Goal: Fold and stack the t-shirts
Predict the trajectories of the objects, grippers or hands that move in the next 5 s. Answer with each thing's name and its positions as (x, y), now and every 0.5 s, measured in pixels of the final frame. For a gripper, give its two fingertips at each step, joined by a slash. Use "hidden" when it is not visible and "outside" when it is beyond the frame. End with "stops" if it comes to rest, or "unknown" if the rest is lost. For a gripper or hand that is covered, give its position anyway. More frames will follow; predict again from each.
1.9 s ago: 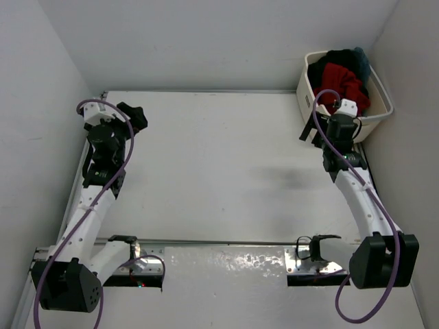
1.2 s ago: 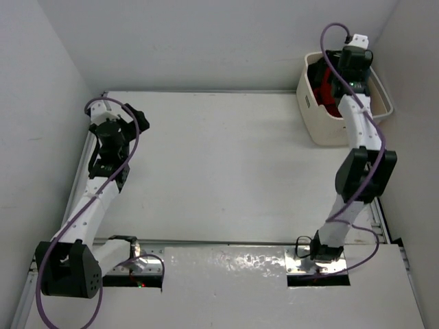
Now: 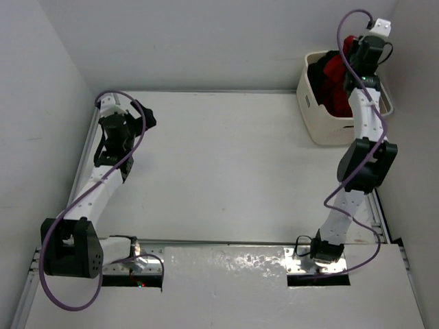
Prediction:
red t-shirt: (345, 77) (281, 36) (257, 120) (253, 139) (254, 139) (254, 139) (255, 138) (262, 137) (259, 132) (220, 109) (196, 123)
robot's left gripper: (128, 120)/(149, 110) (135, 117)/(155, 108) (121, 135)/(140, 121) (168, 156)/(188, 150) (229, 149)/(246, 156) (235, 162)/(248, 170) (236, 159)/(236, 159) (219, 139)/(219, 139) (186, 94)/(186, 94) (109, 75)/(109, 75) outside
robot's right gripper: (354, 51)/(354, 51) (284, 3)/(284, 3) (268, 79)/(284, 80) (269, 136)/(291, 139) (272, 142)/(294, 144) (267, 130)/(288, 132) (268, 132)/(281, 133) (281, 126)/(281, 126) (305, 87)/(305, 87) (348, 54)/(348, 54) (371, 50)/(371, 50)

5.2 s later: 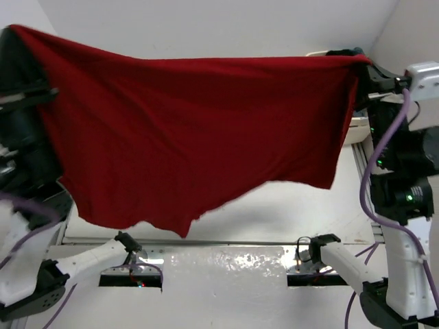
red t-shirt: (189, 130) (209, 164) (201, 161) (201, 160) (201, 160) (205, 157) (208, 154) stops
robot's left gripper: (28, 20)/(28, 20) (141, 86)/(151, 85) (151, 97)/(171, 94) (169, 99)/(188, 96) (180, 101)/(198, 97) (163, 99)/(176, 87) (168, 92)/(179, 81) (147, 86)/(164, 73) (144, 212)/(163, 195) (140, 234)/(161, 220) (146, 226)/(163, 216)
robot's right gripper: (363, 56)/(363, 56) (292, 117)/(294, 117) (268, 129)/(289, 130) (245, 154)/(264, 154) (249, 158)/(268, 158) (255, 151)/(274, 152) (260, 143)/(278, 144) (267, 142)/(287, 142) (275, 162)/(296, 166) (273, 164)/(294, 168) (277, 165)/(298, 170)

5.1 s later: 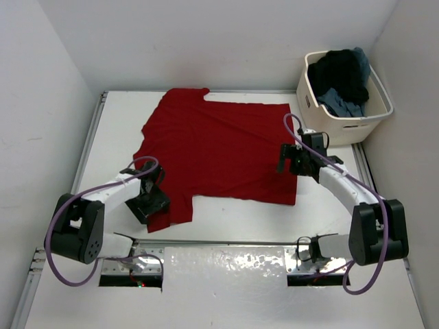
red t-shirt: (209, 154) (210, 154) (211, 158) (213, 160) (217, 152) (217, 145) (215, 140) stops
robot's left gripper: (151, 225)/(165, 216) (162, 218)/(162, 218) (163, 229)/(163, 229) (173, 223)/(173, 223) (189, 185)/(189, 185) (176, 152)/(176, 152) (169, 137)/(169, 137) (163, 137)/(175, 129) (160, 137)/(177, 126) (172, 149)/(190, 140) (176, 135)/(193, 126)
robot's right gripper: (278, 166)/(299, 171) (283, 184)/(303, 192) (291, 199)/(295, 202) (298, 204)/(298, 204) (294, 180)/(294, 180) (294, 162)/(294, 162) (296, 152)/(296, 152) (288, 143)/(295, 146) (268, 141)/(289, 146) (259, 156)/(279, 160) (258, 154)/(278, 158)

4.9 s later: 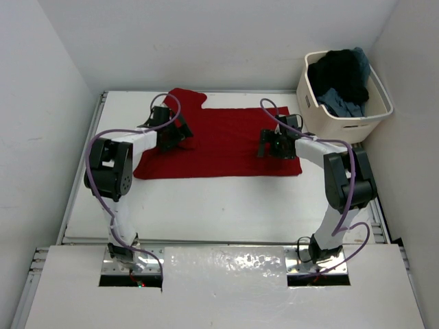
red t-shirt: (215, 139) (215, 139) (215, 139) (215, 139) (210, 136) (207, 136) (205, 136) (206, 144) (209, 158) (214, 171) (215, 173)
robot's left gripper: (175, 145)/(192, 135) (176, 121)/(193, 112) (172, 104)/(191, 97) (180, 148)/(199, 144) (163, 133)/(180, 126) (153, 131)/(168, 121) (152, 128)/(170, 118) (150, 157)/(168, 145) (156, 194)/(172, 179) (150, 153)/(170, 139) (160, 97)/(180, 91)
robot's right gripper: (258, 153)/(278, 157) (258, 154)/(278, 158) (260, 154)/(280, 157) (260, 155)/(280, 158) (261, 158)/(282, 160) (264, 160)/(284, 162) (262, 153)/(283, 155) (259, 162)/(280, 164) (269, 188)/(291, 191) (274, 155)/(297, 159) (277, 132)/(299, 136)

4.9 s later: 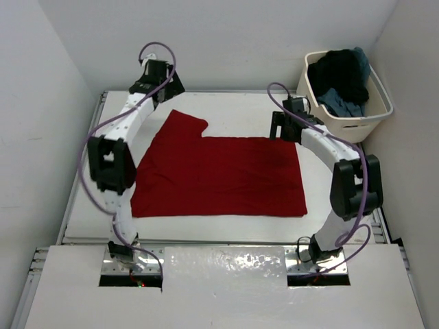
red t-shirt: (215, 173) (215, 173) (215, 173) (215, 173) (215, 173) (215, 173) (215, 174) (215, 173) (217, 178) (217, 185) (217, 187)
robot's left gripper: (157, 98)/(178, 90) (163, 110)/(182, 106) (167, 109)/(178, 107) (172, 110)/(176, 110) (174, 114)/(174, 114) (174, 106)/(174, 106) (173, 110)/(173, 110) (173, 106)/(173, 106) (161, 134)/(161, 134) (148, 164)/(148, 164) (144, 189)/(144, 189)
robot's right gripper: (276, 134)/(299, 139) (278, 134)/(300, 138) (278, 137)/(300, 141) (277, 138)/(298, 143) (278, 128)/(298, 135) (281, 131)/(298, 137) (291, 141)/(294, 142) (292, 136)/(292, 136) (296, 142)/(296, 142) (300, 153)/(300, 153) (300, 163)/(300, 163)

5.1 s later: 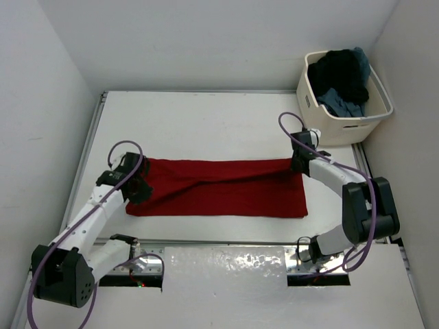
robot's left gripper: (146, 198)/(147, 198) (149, 199)/(169, 185) (174, 179)/(194, 171) (191, 186)/(211, 181) (210, 192)/(230, 193) (169, 175)/(190, 167) (166, 171)/(184, 160) stops
robot's right gripper: (299, 166)/(300, 166) (285, 165)/(307, 172) (271, 167)/(292, 171) (272, 169)/(294, 174) (274, 170)/(295, 175) (240, 181)/(258, 175) (191, 190)/(201, 185) (189, 193)/(194, 191) (195, 192)/(195, 192) (207, 202)/(208, 202) (217, 181)/(236, 181)

